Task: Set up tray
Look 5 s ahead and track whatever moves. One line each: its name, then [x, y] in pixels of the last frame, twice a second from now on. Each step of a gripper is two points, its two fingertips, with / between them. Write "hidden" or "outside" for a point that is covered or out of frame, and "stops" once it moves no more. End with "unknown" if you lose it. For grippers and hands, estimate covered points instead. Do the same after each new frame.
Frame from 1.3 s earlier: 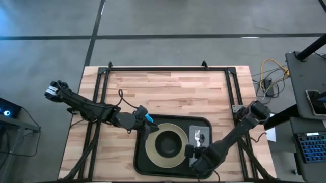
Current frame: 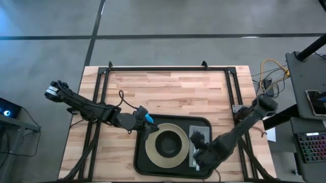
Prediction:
robot's left gripper: [157, 126]/[159, 129] [158, 126]/[159, 128] [162, 131]/[161, 135] [161, 124]/[160, 128] [137, 111]/[135, 116] [130, 106]/[128, 111] [127, 106]/[125, 110] [127, 109]/[126, 113] [132, 112]/[131, 116] [133, 115]/[133, 119] [133, 115]/[133, 119]
robot's right gripper: [199, 153]/[196, 149] [207, 132]/[207, 127] [209, 137]/[206, 132] [195, 117]/[194, 112] [203, 102]/[202, 98] [204, 104]/[203, 101] [207, 102]/[206, 99] [205, 106]/[205, 103] stops

